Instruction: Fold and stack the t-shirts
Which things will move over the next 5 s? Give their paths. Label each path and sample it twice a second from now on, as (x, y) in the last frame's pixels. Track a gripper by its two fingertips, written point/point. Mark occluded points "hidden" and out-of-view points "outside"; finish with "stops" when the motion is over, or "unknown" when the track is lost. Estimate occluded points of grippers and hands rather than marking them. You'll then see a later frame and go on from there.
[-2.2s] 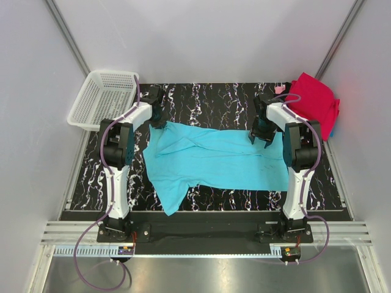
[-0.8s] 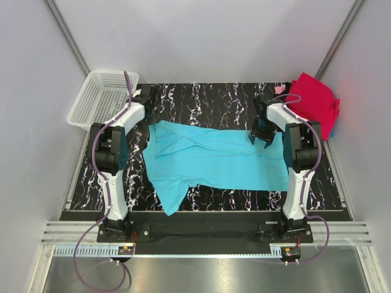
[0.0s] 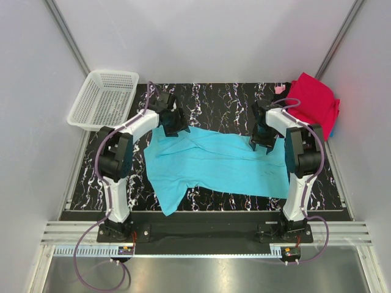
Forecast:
robot's left gripper: (178, 135)/(189, 131) (186, 137)/(189, 136) (186, 143)/(186, 143) (188, 168)/(188, 168) (184, 151)/(196, 149) (181, 136)/(187, 134) (183, 137)/(189, 135) (186, 144)/(190, 143) (187, 145)/(187, 145) (191, 158)/(194, 157) (181, 163)/(191, 161)
robot's right gripper: (255, 150)/(267, 153) (257, 148)/(269, 151) (258, 145)/(270, 149) (260, 141)/(272, 145) (259, 145)/(272, 149) (257, 156)/(270, 160) (255, 156)/(268, 160) stops

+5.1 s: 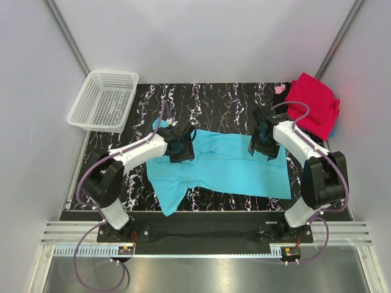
turquoise t-shirt: (210, 165) (210, 165) (210, 165) (209, 158) (208, 142) (207, 134) stops
robot's left gripper: (181, 161)/(191, 159) (184, 158)/(195, 155) (178, 167)/(189, 165) (174, 161)/(185, 158) (170, 140)/(180, 136) (171, 131)/(181, 127) (159, 140)/(170, 134) (162, 177)/(172, 171) (156, 175)/(165, 169) (163, 167)/(165, 165) (156, 167)/(156, 167)
robot's right gripper: (253, 155)/(267, 159) (247, 161)/(261, 165) (244, 168)/(258, 171) (242, 161)/(257, 163) (238, 145)/(252, 146) (238, 137)/(252, 137) (249, 149)/(266, 151) (247, 170)/(264, 176) (244, 170)/(261, 176) (244, 170)/(261, 176) (252, 166)/(268, 174)

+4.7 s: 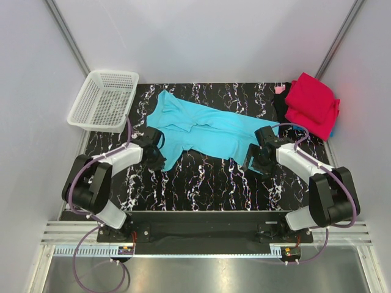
turquoise t-shirt: (208, 133) (207, 135) (208, 137) (208, 138) (208, 139) (207, 141) (206, 143) (205, 146) (204, 142) (202, 138) (201, 136)
robot's left gripper: (162, 167)/(162, 167) (153, 165)/(153, 165) (148, 164)/(148, 164) (147, 164)/(147, 164) (147, 164)/(147, 164) (146, 162)/(146, 162) (142, 163)/(142, 163) (139, 164)/(139, 164) (149, 139)/(149, 139) (146, 125)/(146, 125) (142, 124)/(146, 121)
robot's right gripper: (245, 170)/(262, 176) (254, 164)/(270, 174) (265, 171)/(279, 183) (269, 171)/(277, 179) (274, 174)/(275, 175) (276, 174)/(276, 174) (278, 173)/(278, 173) (278, 169)/(278, 169) (277, 152)/(277, 152) (273, 138)/(273, 138) (267, 133)/(276, 140)

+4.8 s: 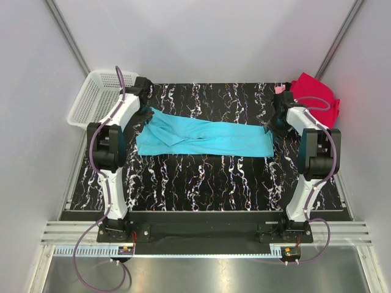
turquoise t-shirt: (201, 136) (201, 136) (201, 136) (202, 137) (202, 144) (201, 156) stops
robot's left gripper: (145, 124)/(146, 123) (142, 125)/(147, 121) (149, 144)/(153, 141) (147, 154)/(151, 152) (145, 161)/(149, 159) (140, 178)/(144, 176) (157, 169)/(160, 168) (165, 171)/(169, 170) (170, 164)/(173, 162) (172, 163)/(172, 163) (177, 145)/(177, 145)
robot's right gripper: (267, 133)/(275, 139) (267, 131)/(275, 137) (244, 139)/(252, 143) (244, 146)/(251, 149) (246, 153)/(254, 157) (250, 162)/(258, 166) (251, 159)/(259, 163) (252, 155)/(261, 159) (252, 158)/(261, 162) stops

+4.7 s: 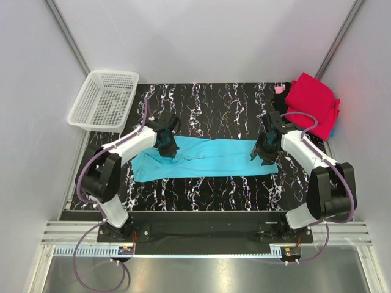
robot's left gripper: (174, 156)/(174, 156) (180, 144)/(184, 143) (173, 142)/(182, 140) (166, 147)/(175, 144) (162, 155)/(171, 153) (161, 148)/(169, 146) (165, 144)/(172, 142) (159, 144)/(166, 141) (157, 142)/(165, 138) (156, 163)/(165, 160) (158, 155)/(167, 152)
robot's right gripper: (252, 159)/(261, 164) (252, 161)/(261, 165) (252, 161)/(261, 165) (251, 162)/(261, 166) (251, 162)/(261, 166) (251, 162)/(260, 166) (251, 162)/(260, 167) (250, 161)/(260, 165) (246, 144)/(259, 148) (242, 147)/(254, 148) (242, 154)/(255, 155)

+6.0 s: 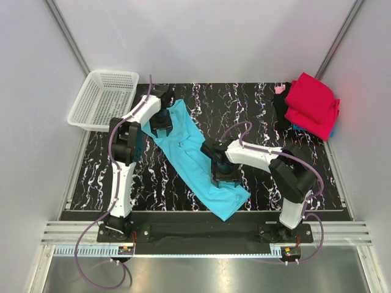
turquoise t-shirt: (194, 159) (194, 159) (194, 159) (194, 159) (194, 159) (196, 158) (197, 157) (199, 155) (203, 150) (205, 147) (206, 145)
robot's left gripper: (157, 137)/(166, 135) (155, 120)/(164, 117) (173, 168)/(183, 165) (197, 176)/(205, 174) (209, 187)/(217, 186) (205, 187)/(214, 186) (205, 187)/(213, 186) (197, 182)/(206, 182) (192, 176)/(201, 176) (194, 171)/(202, 171) (190, 166)/(199, 167)
robot's right gripper: (219, 186)/(235, 186) (223, 165)/(241, 165) (207, 129)/(218, 130) (185, 128)/(189, 131) (176, 132)/(178, 135) (178, 136)/(182, 138) (181, 135)/(186, 137) (192, 126)/(198, 128) (201, 121)/(208, 123) (203, 116)/(211, 119) (211, 108)/(222, 111)

